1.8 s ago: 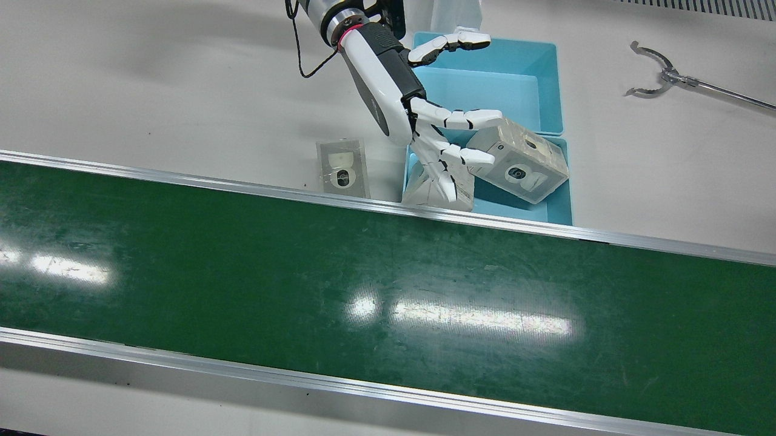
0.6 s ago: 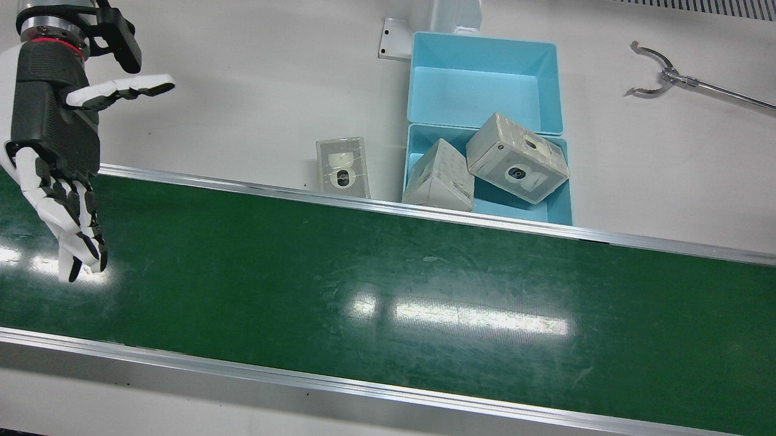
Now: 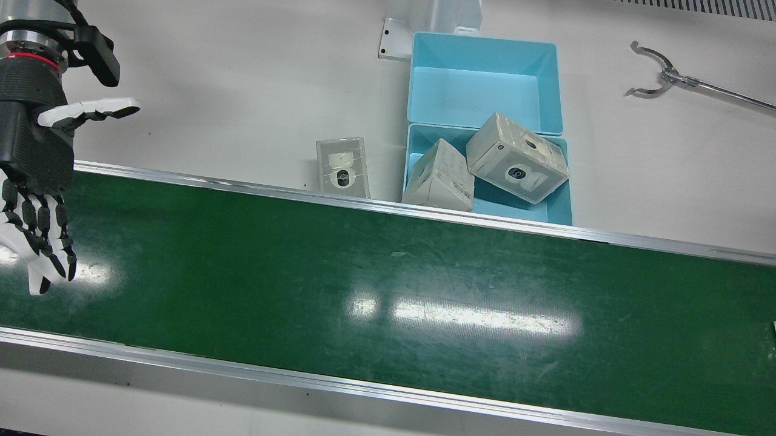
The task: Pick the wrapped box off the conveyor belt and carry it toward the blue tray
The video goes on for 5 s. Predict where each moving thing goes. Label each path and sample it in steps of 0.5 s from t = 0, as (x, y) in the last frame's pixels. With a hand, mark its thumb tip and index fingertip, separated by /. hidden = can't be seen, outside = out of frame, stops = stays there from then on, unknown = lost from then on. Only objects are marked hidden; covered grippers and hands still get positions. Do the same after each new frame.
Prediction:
white plastic-wrapped box: (775, 334) (769, 341) (760, 340) (749, 334) (738, 327) (719, 322) (695, 318) (665, 314) (636, 310) (606, 305) (575, 301)
five-fingered robot hand: (139, 107)/(72, 277) (152, 134)/(90, 305) (179, 147)/(122, 310) (214, 150)/(164, 300) (250, 153)/(206, 289) (261, 157)/(219, 289) (265, 160)/(225, 291) (272, 164)/(235, 291) (279, 167)/(245, 292) (284, 172)/(252, 296) (287, 179)/(255, 303)

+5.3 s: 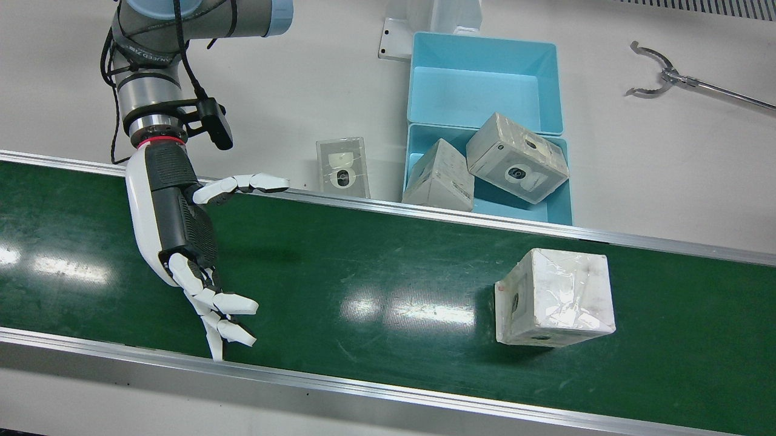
white plastic-wrapped box: (554, 298) (523, 294) (492, 289) (460, 285) (427, 280) (395, 276) (364, 272) (333, 268) (301, 265) (352, 210) (408, 152)
five-fingered robot hand: (289, 184)/(257, 308) (291, 186)/(259, 308) (294, 187)/(262, 309) (297, 189)/(264, 310) (306, 193)/(275, 309) (313, 196)/(285, 309) (318, 200)/(292, 311) (322, 203)/(299, 312) (321, 216)/(303, 302) (368, 160)/(361, 244) (417, 100)/(423, 183)

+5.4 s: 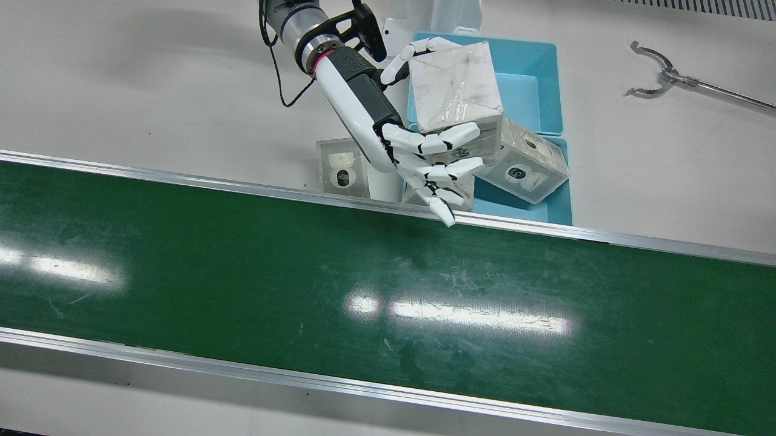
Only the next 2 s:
white plastic-wrapped box: (457, 101) (469, 109) (480, 117) (483, 128) (473, 142)
five-fingered robot hand: (461, 47)/(478, 128) (476, 44)/(492, 127) (491, 41)/(505, 127) (497, 41)/(510, 124) (489, 46)/(501, 120)

